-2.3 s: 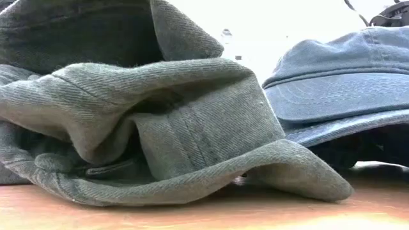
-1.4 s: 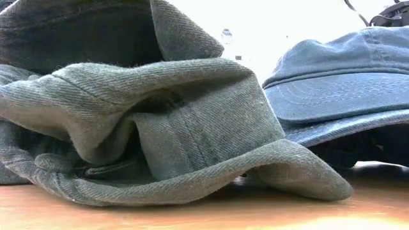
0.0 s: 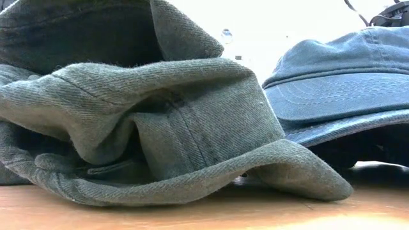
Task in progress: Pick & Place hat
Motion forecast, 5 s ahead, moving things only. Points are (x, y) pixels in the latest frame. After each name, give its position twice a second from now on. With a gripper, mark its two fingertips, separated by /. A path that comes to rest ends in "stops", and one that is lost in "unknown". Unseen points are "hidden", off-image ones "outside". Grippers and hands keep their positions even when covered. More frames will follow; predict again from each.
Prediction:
robot's left gripper: (115, 22)/(110, 10) outside outside outside outside outside outside outside outside (61, 1)/outside (66, 55)/(14, 41)

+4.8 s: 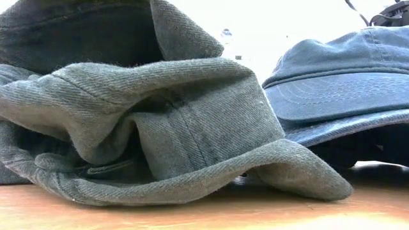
olive green cap: (99, 46) (99, 46) (97, 51) (88, 50) (90, 39) (90, 25) (73, 12) (78, 8) (118, 10) (169, 8) (163, 10)
olive green cap: (131, 115) (131, 115) (131, 118) (125, 121) (125, 114) stops
robot's left gripper: (59, 39)/(3, 18) (73, 79)/(26, 74) (58, 100)/(21, 100) (27, 100)/(12, 99) (47, 44)/(39, 42) outside outside outside outside outside outside
robot's right gripper: (305, 90)/(305, 93) (305, 90)/(305, 93) (305, 90)/(305, 93) (305, 90)/(305, 93) (305, 90)/(305, 93) (305, 90)/(305, 93) (305, 90)/(305, 93) (305, 88)/(305, 92) (300, 51)/(298, 61) outside outside

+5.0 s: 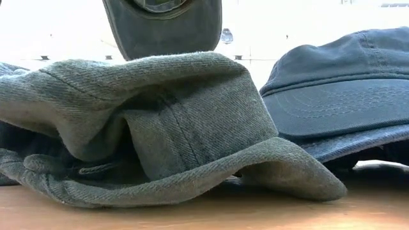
olive green cap: (163, 10) (164, 10) (168, 9) (183, 8) (198, 7) (209, 7) (209, 12) (208, 17) (208, 23) (210, 36) (210, 49)
robot's right gripper: outside outside outside outside outside outside outside outside (236, 14)/(236, 14) (233, 29)/(233, 28) (230, 37)/(230, 37)

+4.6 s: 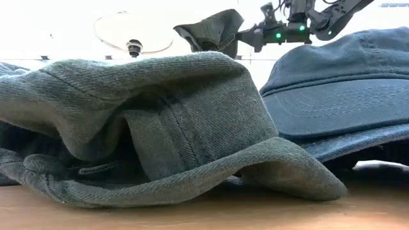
olive green cap: (211, 38) (209, 52) (208, 66) hidden hidden hidden hidden hidden hidden hidden hidden
robot's right gripper: (232, 31)/(232, 31) (229, 42)/(229, 41) (229, 60)/(229, 60) (230, 71)/(231, 69) (237, 82)/(237, 80) (246, 80)/(246, 78) (228, 55)/(228, 54) (212, 64)/(214, 64) (210, 65)/(210, 65) (206, 77)/(206, 77) (207, 76)/(207, 76)

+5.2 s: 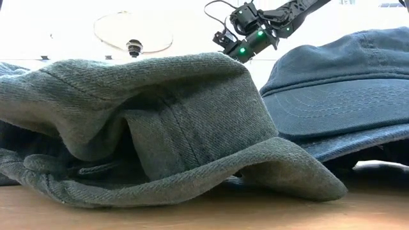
robot's right gripper: (207, 76)/(207, 76) (205, 66)/(205, 66) (210, 81)/(210, 81) (201, 80)/(201, 80) (198, 79)/(198, 79) (208, 46)/(208, 46) (240, 6)/(243, 17) outside outside outside outside

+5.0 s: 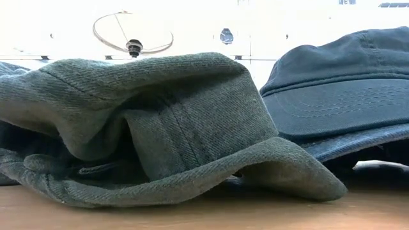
olive green cap: (125, 113) (125, 113) (125, 113) (118, 115) (121, 84) (134, 55) (150, 41) (160, 32) hidden hidden hidden
robot's left gripper: outside outside (63, 69)/outside (50, 122)/outside (30, 64)/(27, 64) (127, 2)/(127, 2) outside outside outside outside outside
robot's right gripper: outside outside outside outside outside outside/(286, 11) outside/(283, 7) outside/(267, 10) outside outside outside

